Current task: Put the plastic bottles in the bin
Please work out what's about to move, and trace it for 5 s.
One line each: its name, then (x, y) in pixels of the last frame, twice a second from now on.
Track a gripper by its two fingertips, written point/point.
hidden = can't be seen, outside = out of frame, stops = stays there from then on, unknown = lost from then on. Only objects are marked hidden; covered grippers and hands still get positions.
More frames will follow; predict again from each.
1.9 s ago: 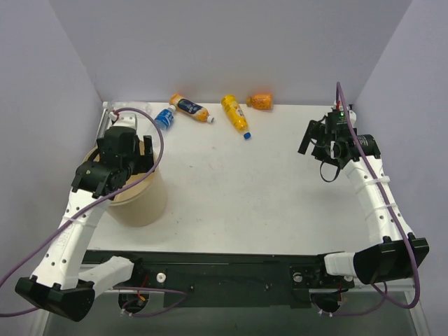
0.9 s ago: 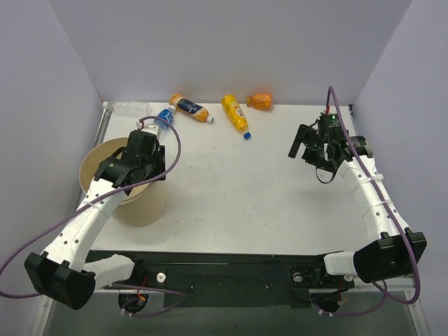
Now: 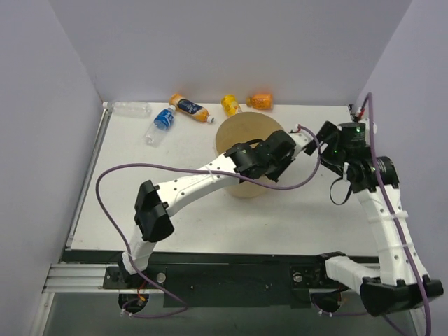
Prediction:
beige bin: (249, 153) (268, 151) (282, 151) (286, 150) (286, 150) (286, 150) (286, 150) (286, 150) (286, 150) (298, 146) (298, 146)
water bottle with blue label: (160, 125) hidden hidden (160, 125) (160, 125) (160, 125) (158, 130) (174, 110) (255, 112) (283, 115) (292, 142)
robot's left gripper: (277, 169)/(278, 170) (297, 162)/(302, 167) (276, 140)/(294, 156) (152, 117)/(176, 119) (154, 113)/(174, 122) (151, 117)/(169, 124) (154, 130)/(165, 134) (161, 117)/(175, 121) (249, 111)/(258, 120) (277, 109)/(284, 119) (297, 103)/(307, 117)
robot's right gripper: (310, 148)/(336, 165) (347, 157)/(371, 181) (355, 158)/(380, 183) (342, 151)/(367, 172) (327, 144)/(352, 163) (317, 138)/(342, 155) (310, 135)/(335, 152) (321, 140)/(346, 157) (340, 146)/(366, 166) (338, 151)/(364, 170) (339, 152)/(366, 172)

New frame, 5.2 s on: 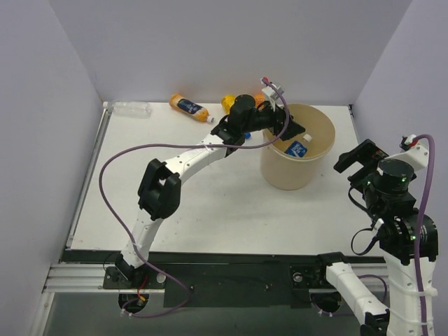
clear unlabelled bottle: (128, 108) (128, 108) (128, 108) (128, 108) (128, 108) (128, 108) (128, 109) (131, 126) (181, 95) (263, 92) (291, 117)
robot's left gripper: (293, 117)/(305, 128) (220, 92)/(241, 94) (140, 118)/(157, 105) (135, 122)/(144, 106) (138, 121)/(144, 103) (137, 121)/(140, 103) (140, 116)/(140, 103) (141, 135)/(143, 123) (177, 104)/(188, 98) (253, 112)/(266, 119) (279, 120)/(297, 129)
robot's right gripper: (343, 155)/(370, 174) (342, 158)/(369, 177) (332, 154)/(359, 171) (325, 150)/(352, 166) (321, 146)/(348, 161) (318, 146)/(345, 159) (315, 146)/(342, 160) (322, 147)/(350, 161) (333, 153)/(362, 168) (339, 153)/(368, 170) (351, 161)/(380, 180)

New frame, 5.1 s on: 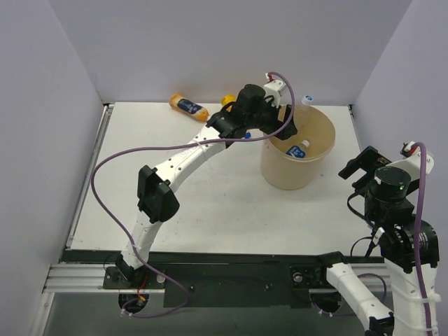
clear unlabelled bottle: (296, 121) (290, 135) stops
orange bottle with navy label: (191, 108) (191, 108) (191, 108) (191, 108) (192, 108) (198, 100) (208, 87) (270, 93) (297, 141) (299, 151) (299, 151)
robot's left gripper: (278, 122)/(297, 131) (229, 95)/(251, 98) (187, 113)/(205, 106) (190, 113)/(204, 101) (192, 119)/(203, 105) (192, 121)/(199, 112) (204, 101)/(215, 97) (269, 90)/(282, 98) (276, 101)/(294, 116) (237, 81)/(259, 80) (228, 119)/(246, 113)
robot's right gripper: (351, 161)/(380, 180) (346, 158)/(375, 176) (331, 153)/(360, 169) (321, 150)/(349, 165) (318, 147)/(346, 160) (317, 147)/(346, 160) (326, 148)/(354, 163) (338, 159)/(367, 175) (341, 163)/(371, 180) (339, 162)/(369, 178) (336, 159)/(365, 175)

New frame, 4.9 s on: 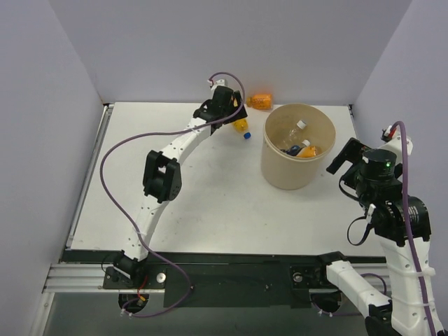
yellow bottle with blue cap: (236, 116) (236, 116) (237, 116) (237, 116) (230, 122) (234, 79) (281, 81) (305, 114) (302, 147) stops
robot's left gripper: (227, 119)/(245, 113) (230, 119)/(247, 113) (228, 126)/(245, 118) (231, 127)/(245, 120) (226, 132)/(237, 129) (222, 93)/(235, 93) (283, 91)/(294, 98) (292, 105)/(307, 114) (268, 97)/(287, 102) (232, 111)/(246, 102) (208, 118)/(225, 110)
robot's right gripper: (336, 159)/(366, 175) (334, 158)/(364, 173) (332, 158)/(362, 173) (331, 157)/(361, 172) (327, 155)/(357, 170) (328, 159)/(356, 175) (337, 170)/(365, 188) (344, 174)/(373, 192) (344, 172)/(374, 189) (337, 151)/(366, 169) (351, 121)/(359, 145)

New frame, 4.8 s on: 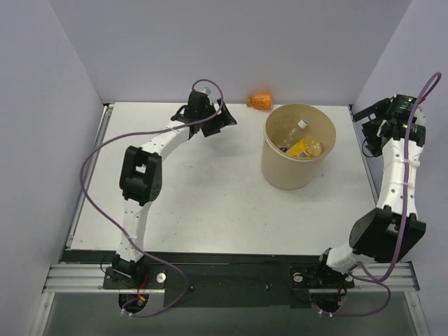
beige bin: (298, 146) (291, 146) (235, 151) (223, 152) stops
clear unlabelled bottle: (293, 135) (287, 134) (234, 139) (223, 140) stops
orange bottle with navy label: (297, 151) (286, 151) (232, 155) (221, 156) stops
yellow bottle with blue cap: (303, 148) (299, 148) (249, 151) (238, 152) stops
small orange bottle: (260, 102) (260, 102) (260, 102) (260, 102) (260, 102) (260, 102) (260, 102) (260, 104) (273, 118) (292, 107) (261, 108)
robot's left gripper: (220, 130)/(235, 122) (176, 97)/(196, 90) (145, 114)/(168, 107) (126, 119)/(149, 111) (130, 124)/(151, 115) (136, 125)/(156, 115) (140, 127)/(159, 117) (141, 130)/(160, 121) (140, 135)/(159, 126) (135, 141)/(155, 132) (135, 148)/(156, 140)
robot's right gripper: (355, 121)/(367, 145) (317, 127)/(321, 150) (255, 126)/(261, 149) (278, 101)/(285, 121) (271, 102)/(276, 121) (271, 96)/(274, 115) (267, 93)/(269, 112) (268, 100)/(270, 112) (282, 114)/(282, 125) (303, 102)/(306, 115) (273, 98)/(282, 107)

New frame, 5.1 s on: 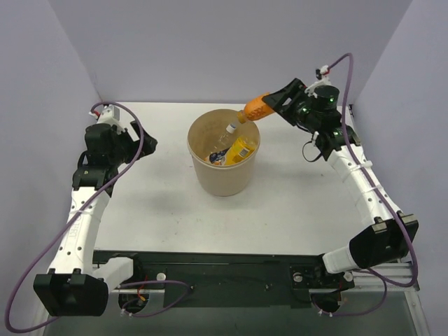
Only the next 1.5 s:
small orange bottle: (257, 108) (203, 142) stops
robot's left gripper: (134, 148)/(156, 141) (133, 154)/(155, 148) (135, 157)/(156, 151) (134, 165)/(157, 159)
robot's right gripper: (264, 99)/(274, 108) (226, 106)/(247, 115) (296, 131)/(326, 142) (310, 191)/(340, 203)

